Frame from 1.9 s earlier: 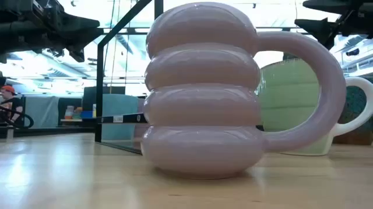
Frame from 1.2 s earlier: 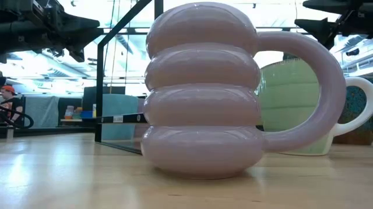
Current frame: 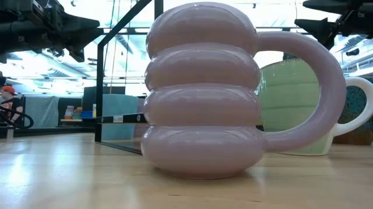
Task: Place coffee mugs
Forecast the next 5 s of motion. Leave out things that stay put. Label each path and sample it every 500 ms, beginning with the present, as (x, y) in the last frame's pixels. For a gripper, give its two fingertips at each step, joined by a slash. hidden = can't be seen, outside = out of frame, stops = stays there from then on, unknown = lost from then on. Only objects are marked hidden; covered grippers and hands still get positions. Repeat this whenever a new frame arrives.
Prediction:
teal and brown speckled mug: (351, 114) (351, 114) (351, 114) (351, 114) (351, 114) (351, 114) (351, 114) (351, 114) (351, 114) (349, 113) (330, 92)
robot's left gripper: (108, 33)/(104, 27) (108, 33)/(104, 27) (108, 31)/(104, 24) (104, 12)/(99, 4) (110, 30)/(108, 22) (121, 33)/(121, 28) (126, 31)/(127, 27) (127, 38)/(129, 36) stops
robot's right gripper: (302, 4)/(294, 21) (302, 4)/(294, 21) (302, 5)/(294, 22) outside outside/(292, 11) (281, 12)/(281, 21) (313, 51)/(312, 59) (333, 67)/(330, 70) (343, 83)/(343, 85) (348, 101)/(344, 101) (351, 73)/(348, 74)

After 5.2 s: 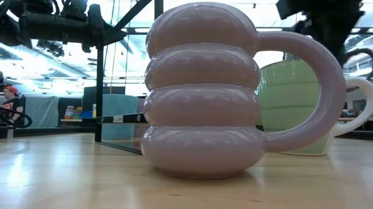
teal and brown speckled mug: (318, 77) (280, 89) (267, 109) (265, 113) (265, 113) (265, 113) hidden hidden hidden hidden hidden
robot's left gripper: (127, 38)/(129, 35) (127, 41)/(130, 38) (127, 41)/(130, 38) (127, 41)/(130, 38) (127, 43)/(130, 41) (128, 34)/(131, 32) (153, 49)/(156, 47) (163, 55)/(165, 53) (169, 65)/(171, 63) (178, 69)/(178, 69) (190, 75)/(191, 75)
robot's right gripper: (328, 61)/(324, 62) (289, 73)/(286, 74) (285, 77)/(282, 78) (286, 79)/(283, 80) (280, 79)/(276, 81) (283, 78)/(277, 80) (281, 78)/(279, 80) (276, 79)/(278, 81) (272, 70)/(273, 73) (250, 31)/(252, 38) (248, 39)/(248, 43)

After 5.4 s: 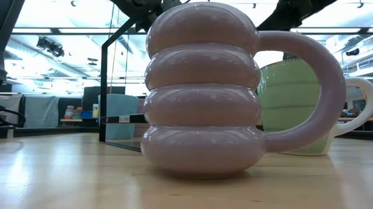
robot's left gripper: (197, 78)/(197, 78) (195, 74)/(196, 74) (200, 90)/(199, 90) (197, 96)/(193, 98) (199, 103)/(192, 106) (198, 109)/(191, 113) (194, 112)/(190, 113) (190, 109)/(189, 109) (202, 79)/(201, 79) (219, 73)/(218, 73) (217, 90)/(216, 90)
robot's right gripper: (253, 33)/(253, 36) (253, 38)/(252, 41) (257, 36)/(256, 38) (259, 41)/(257, 42) (260, 41)/(258, 44) (262, 38)/(259, 40) (262, 38)/(259, 40) (262, 38)/(260, 40) (274, 22)/(270, 25) (279, 24)/(274, 27) (280, 22)/(276, 25)

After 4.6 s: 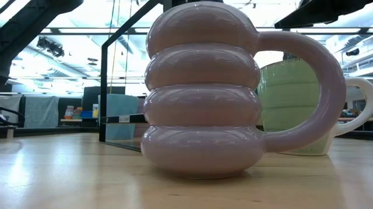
robot's left gripper: (217, 79)/(216, 80) (221, 88)/(219, 88) (223, 93)/(222, 93) (224, 94)/(223, 95) (223, 95)/(221, 95) (222, 98)/(221, 99) (224, 97)/(220, 99) (223, 97)/(219, 100) (216, 95)/(215, 95) (215, 85)/(214, 86) (213, 81)/(212, 81)
robot's right gripper: (279, 23)/(275, 26) (280, 22)/(276, 24) (280, 22)/(276, 25) (280, 23)/(276, 25) (280, 23)/(276, 25) (280, 23)/(276, 25) (280, 23)/(276, 25) (280, 23)/(276, 25) (280, 22)/(276, 25) (279, 17)/(274, 20) (278, 16)/(274, 18)

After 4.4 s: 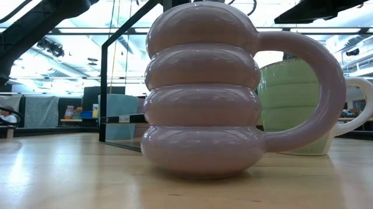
robot's left gripper: (215, 85)/(214, 86) (216, 82)/(215, 83) (213, 82)/(212, 83) (215, 86)/(214, 87) (217, 93)/(216, 93) (216, 96)/(214, 96) (223, 93)/(218, 95) (228, 90)/(224, 93) (227, 79)/(224, 81) (195, 75)/(193, 74) (183, 79)/(182, 79)

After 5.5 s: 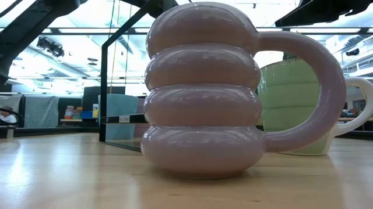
robot's left gripper: (183, 91)/(183, 91) (176, 90)/(179, 90) (170, 97)/(176, 98) (170, 104)/(175, 105) (171, 113)/(174, 113) (176, 112)/(176, 113) (181, 102)/(181, 103) (180, 94)/(181, 95) (173, 102)/(174, 102) (177, 107)/(178, 107) (180, 107)/(182, 107)
robot's right gripper: (281, 23)/(275, 24) (280, 22)/(275, 24) (280, 22)/(275, 24) (280, 22)/(275, 24) (281, 22)/(275, 24) (280, 22)/(275, 24) (278, 12)/(273, 15) (279, 9)/(273, 13) (281, 12)/(274, 16) stops

